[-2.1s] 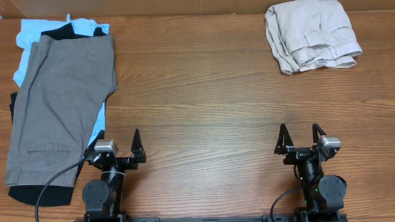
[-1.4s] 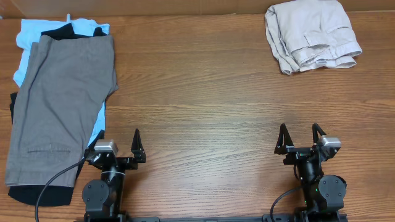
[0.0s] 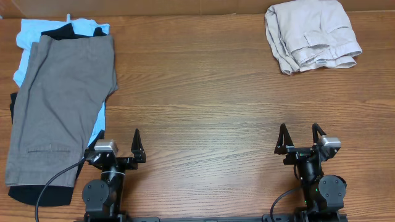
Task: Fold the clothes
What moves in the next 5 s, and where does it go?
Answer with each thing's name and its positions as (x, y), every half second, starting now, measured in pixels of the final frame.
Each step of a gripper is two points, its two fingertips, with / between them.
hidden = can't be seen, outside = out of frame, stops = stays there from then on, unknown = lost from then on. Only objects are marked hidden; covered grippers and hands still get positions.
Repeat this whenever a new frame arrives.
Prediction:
robot's left gripper: (104, 131)/(137, 130) (104, 131)/(137, 130) (104, 131)/(137, 130) (104, 130)/(136, 129) (102, 127)/(134, 126) (101, 126)/(133, 124) (98, 107)/(131, 104) (98, 82)/(133, 80) (111, 83)/(143, 84) (108, 85)/(137, 82) (43, 62)/(72, 51)
robot's right gripper: (283, 125)/(314, 125) (283, 125)/(314, 125) (283, 125)/(314, 125) (284, 124)/(315, 123) (283, 124)/(314, 122) (283, 123)/(314, 121) (284, 120)/(317, 117) (278, 98)/(310, 95) (267, 74)/(297, 72) (263, 76)/(291, 76) (262, 81)/(290, 81)

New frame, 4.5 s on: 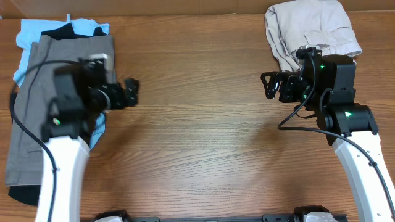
grey shorts: (60, 106) (60, 106) (60, 106) (60, 106) (61, 106) (62, 104) (68, 102) (101, 97) (148, 91) (174, 97) (188, 102)
robot's left gripper: (108, 85)/(137, 82) (43, 62)/(72, 51) (7, 94)/(32, 79) (11, 114)/(32, 101) (19, 113)/(32, 106) (32, 110)/(32, 110) (85, 71)/(85, 71) (194, 61)/(194, 61) (245, 87)/(245, 87) (254, 91)/(278, 104) (163, 15)/(193, 15)
robot's right gripper: (263, 76)/(291, 76) (262, 81)/(290, 81) (262, 83)/(290, 84) (262, 84)/(290, 85) (263, 85)/(289, 85) (263, 84)/(289, 85) (264, 83)/(288, 83) (286, 89)/(310, 95) (324, 88)/(349, 102) (337, 83)/(362, 100) (308, 83)/(332, 93)

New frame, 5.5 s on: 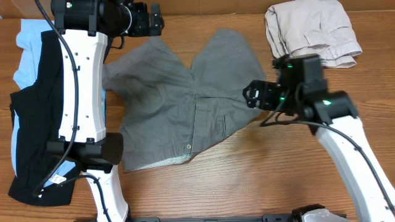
grey shorts: (188, 102) (188, 102) (188, 102) (188, 102) (188, 101) (195, 101) (196, 101) (196, 101) (197, 100) (202, 100) (216, 110)
robot's left gripper: (130, 27)/(162, 23) (121, 29)/(155, 26) (126, 35)/(158, 33) stops
robot's right gripper: (244, 93)/(270, 96) (230, 98)/(256, 100) (196, 111)/(220, 104) (203, 120)/(223, 112) (226, 130)/(248, 128) (250, 123)/(273, 128) (204, 102)/(227, 97) (217, 111)/(236, 106) (239, 108)/(239, 108) (294, 113)/(295, 113) (300, 130)/(319, 140)

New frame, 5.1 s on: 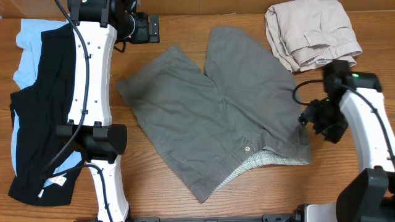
grey shorts: (219, 112) (219, 112) (219, 113) (218, 114) (211, 127) (211, 128) (211, 128) (211, 128) (205, 125) (188, 116) (172, 107)
robot's left gripper: (126, 38)/(158, 35) (132, 31)/(163, 32) (133, 24)/(163, 24) (133, 23)/(163, 24) (133, 24)/(163, 26) (147, 15)/(175, 23) (195, 41)/(216, 53) (200, 50)/(217, 60) (207, 55)/(207, 55) (133, 52)/(133, 52) (119, 58)/(132, 54)
robot's right gripper: (304, 126)/(324, 138) (255, 76)/(275, 81) (227, 95)/(245, 96) (214, 118)/(232, 116) (201, 140)/(226, 132) (227, 97)/(255, 98) (247, 89)/(276, 93) (249, 89)/(279, 93) (250, 88)/(279, 92) (246, 81)/(274, 85) (245, 91)/(264, 96)

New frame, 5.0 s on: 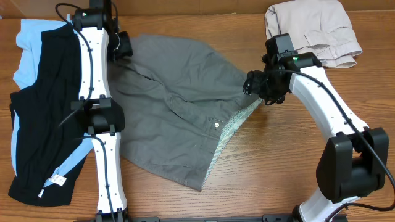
grey shorts: (172, 107) (172, 107) (172, 107) (181, 103) (198, 96) (202, 93) stops
robot's left gripper: (119, 58)/(132, 54) (102, 28)/(127, 22) (98, 21)/(125, 15) (98, 21)/(125, 15) (100, 21)/(126, 15) (108, 21)/(135, 19) (89, 10)/(122, 9) (109, 6)/(139, 7) (148, 17)/(170, 21) (154, 45)/(172, 48) (148, 57)/(170, 61)
robot's right gripper: (245, 91)/(264, 96) (243, 96)/(258, 103) (244, 102)/(252, 106) (257, 105)/(257, 105) (281, 63)/(281, 63) (285, 64)/(312, 74) (286, 60)/(315, 74) (260, 74)/(291, 87) (259, 75)/(290, 88) (255, 77)/(285, 89) (254, 77)/(285, 88)

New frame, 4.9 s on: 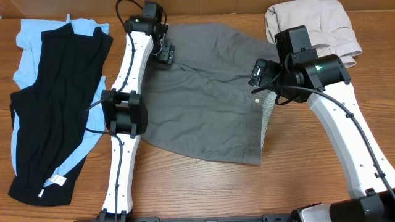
grey shorts: (202, 93) (198, 96) (177, 102) stops
robot's left gripper: (149, 56)/(170, 59) (137, 76)/(161, 76) (103, 94)/(128, 86) (105, 55)/(133, 49) (65, 15)/(107, 6) (86, 126)/(124, 110) (108, 182)/(120, 151) (110, 184)/(114, 157) (109, 159)/(109, 158) stops
robot's right gripper: (255, 77)/(285, 88) (254, 77)/(285, 88) (250, 73)/(280, 84) (260, 65)/(291, 76) (279, 72)/(314, 84) (277, 103)/(311, 114) (257, 120)/(287, 133) (253, 120)/(283, 131) (245, 134)/(267, 144) (236, 150)/(253, 158) (241, 148)/(251, 154)

